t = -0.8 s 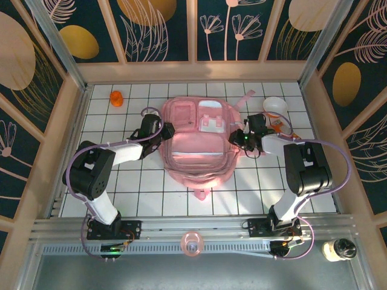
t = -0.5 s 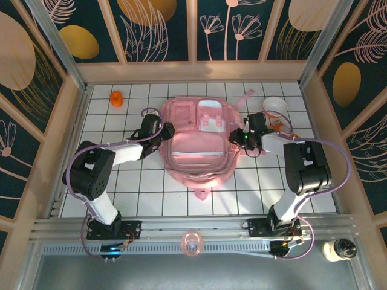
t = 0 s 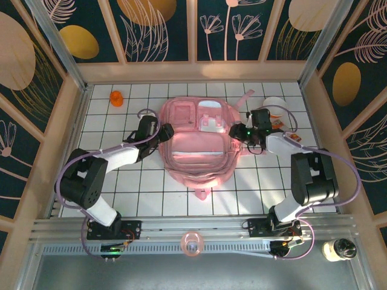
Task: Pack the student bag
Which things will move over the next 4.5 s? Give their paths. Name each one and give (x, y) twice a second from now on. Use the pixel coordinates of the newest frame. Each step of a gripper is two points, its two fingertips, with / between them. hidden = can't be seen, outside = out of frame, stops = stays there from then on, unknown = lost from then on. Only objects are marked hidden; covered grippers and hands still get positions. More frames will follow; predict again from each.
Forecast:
robot's left gripper: (162, 131)/(170, 128) (135, 116)/(149, 110) (98, 114)/(121, 106) (99, 136)/(124, 132) (91, 143)/(116, 136) (91, 141)/(116, 134) (103, 141)/(127, 138) (101, 135)/(123, 131) (102, 130)/(124, 127) (102, 131)/(124, 128)
robot's right gripper: (231, 133)/(238, 136) (247, 111)/(259, 115) (264, 96)/(287, 102) (266, 117)/(289, 121) (259, 131)/(281, 133) (256, 143)/(278, 143) (252, 141)/(273, 140) (256, 132)/(277, 132) (260, 129)/(280, 131) (260, 129)/(280, 131)

